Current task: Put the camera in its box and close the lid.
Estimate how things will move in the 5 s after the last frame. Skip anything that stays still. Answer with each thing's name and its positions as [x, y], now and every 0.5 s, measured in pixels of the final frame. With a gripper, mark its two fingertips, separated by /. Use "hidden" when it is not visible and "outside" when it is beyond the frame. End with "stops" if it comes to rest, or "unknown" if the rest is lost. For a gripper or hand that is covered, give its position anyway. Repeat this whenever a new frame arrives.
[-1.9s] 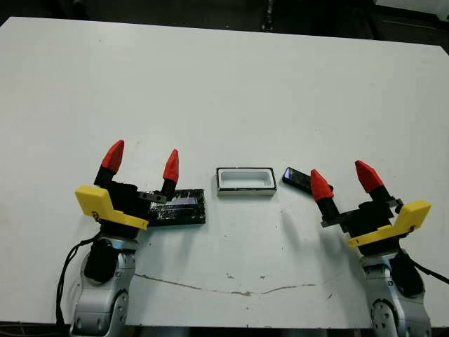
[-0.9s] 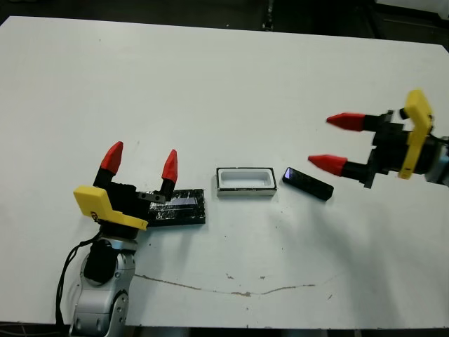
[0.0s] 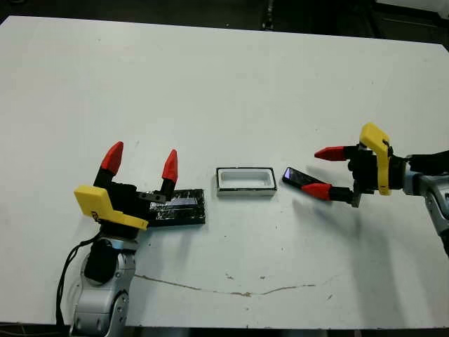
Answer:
small black camera: [307, 183] [307, 183] [307, 182] [309, 176] [300, 144] [277, 134] [257, 152] [253, 165] [250, 173] stops
right gripper: [302, 187]/[314, 155] [300, 192]/[311, 162] [301, 191]/[309, 170] [304, 184]/[311, 170] [297, 153]/[302, 136] [276, 144]/[276, 125] [257, 162]/[253, 144] [255, 174]/[250, 156] [254, 181]/[248, 164] stops

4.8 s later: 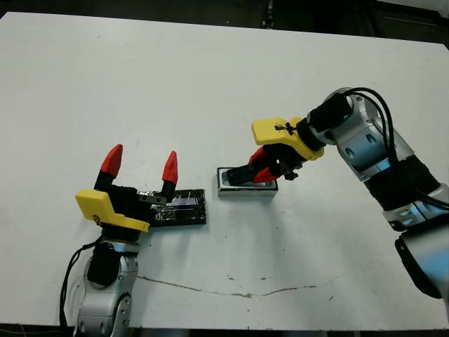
right gripper: [253, 182]/[248, 165] [248, 184]/[242, 167] [239, 186]/[232, 168] [244, 174]/[234, 141] [267, 136]/[271, 86] [280, 112]/[304, 67] [263, 138]/[277, 116] [258, 154]/[265, 142] [255, 167]/[256, 164] [260, 171]/[260, 168] [325, 131]/[328, 128]

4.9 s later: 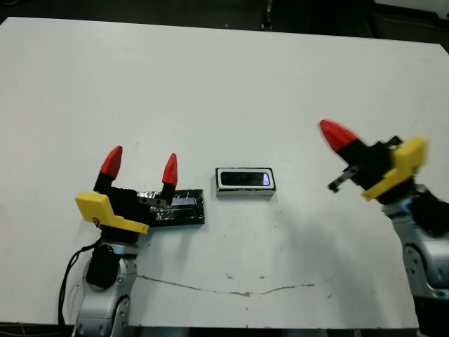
glossy black box lid: [170, 208] [170, 208] [170, 208] [170, 208] [170, 208] [170, 208] [172, 204] [173, 198] [189, 179] [204, 161] [215, 165]
left gripper: [121, 146]/[174, 153] [118, 114]/[171, 148] [153, 123]/[167, 174] [178, 149]/[171, 202] [179, 171]/[174, 220] [173, 182]/[171, 228] [176, 179]/[179, 223] [174, 181]/[183, 213] [188, 164]/[198, 194] [202, 146]/[213, 174] [214, 150]/[224, 179]
right gripper: [321, 124]/[323, 121] [345, 161]/[349, 158] [345, 174]/[349, 172] stops

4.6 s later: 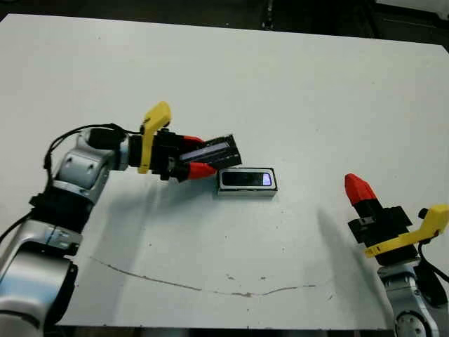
glossy black box lid: [207, 157] [217, 167] [227, 174] [236, 176] [248, 177] [254, 178] [260, 179] [261, 181] [257, 181] [250, 180] [250, 180]
left gripper: [205, 143]/[216, 171] [216, 152]/[225, 181] [227, 160]/[235, 189] [238, 161]/[246, 190] [248, 161]/[256, 192] [254, 163]/[262, 193] [259, 164]/[267, 194] [259, 163]/[269, 200] [255, 163]/[266, 204] [230, 156]/[246, 196] [182, 137]/[209, 168]

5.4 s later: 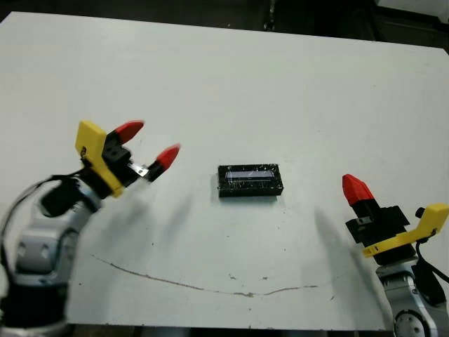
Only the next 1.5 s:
left gripper: [144, 122]/[180, 145] [236, 97]/[260, 111] [265, 152]/[269, 156] [272, 162]/[274, 165]
right gripper: [344, 176]/[348, 174] [346, 176]/[351, 174] [352, 175]/[356, 173] [354, 174]/[358, 172]

